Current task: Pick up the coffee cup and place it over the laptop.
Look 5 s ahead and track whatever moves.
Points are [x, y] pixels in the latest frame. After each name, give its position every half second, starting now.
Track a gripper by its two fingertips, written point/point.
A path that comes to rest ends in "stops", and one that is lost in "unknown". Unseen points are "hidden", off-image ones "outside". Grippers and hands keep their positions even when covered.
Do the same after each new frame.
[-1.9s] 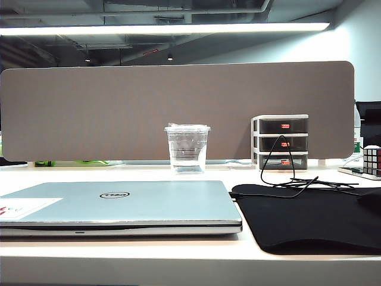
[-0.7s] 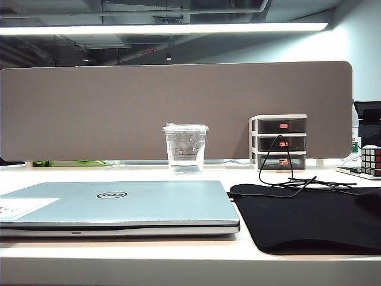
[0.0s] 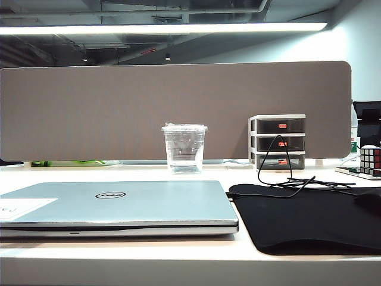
robot's left gripper: outside outside/[2, 67] [17, 68]/[45, 37] [85, 82]/[106, 71] [125, 107]/[139, 101] [146, 133]/[157, 129] [158, 153]/[168, 148] [158, 151]/[168, 148] [160, 147]/[168, 148] [171, 148]/[179, 149] [182, 137]/[190, 138]

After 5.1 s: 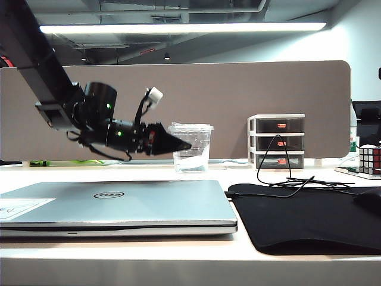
clear plastic cup with lid: [192, 148] [196, 148] [203, 148] [203, 147] [201, 141] [192, 135] [176, 136] [160, 135] [146, 123] [140, 127] [137, 136]
robot's left gripper: [182, 147]/[190, 147] [190, 147]/[198, 147] [202, 144]/[211, 144] [202, 144]/[211, 144] [201, 122]/[209, 121] [182, 121]/[188, 113] [174, 121]/[177, 114] [164, 124]/[158, 114] [152, 117]/[138, 104] [146, 120]/[129, 110] [144, 126]/[128, 118]

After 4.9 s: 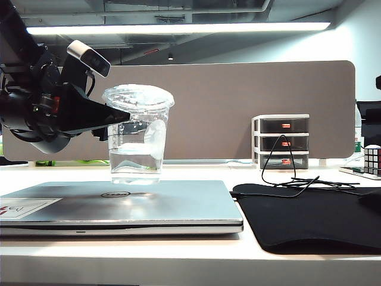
clear plastic cup with lid: [137, 133] [136, 141] [135, 147] [135, 150] stops
robot's left gripper: [144, 125]/[128, 117] [144, 133]/[125, 125] [145, 141]/[119, 131] [135, 145]/[110, 130] [99, 143]/[79, 128] [64, 121]/[64, 120] [59, 131]/[59, 130] [61, 125]/[60, 125] [63, 125]/[63, 125] [54, 94]/[54, 94] [45, 58]/[44, 58]

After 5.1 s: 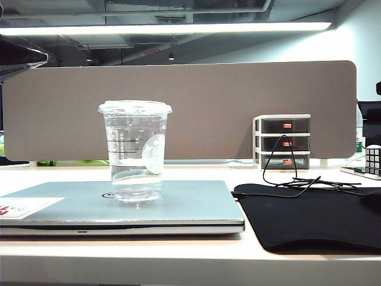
robot's left gripper: [44, 58]/[44, 57] [48, 49]/[45, 45] [51, 91]/[49, 92] [35, 89]/[38, 88] [8, 43]/[13, 40] outside outside outside outside outside outside

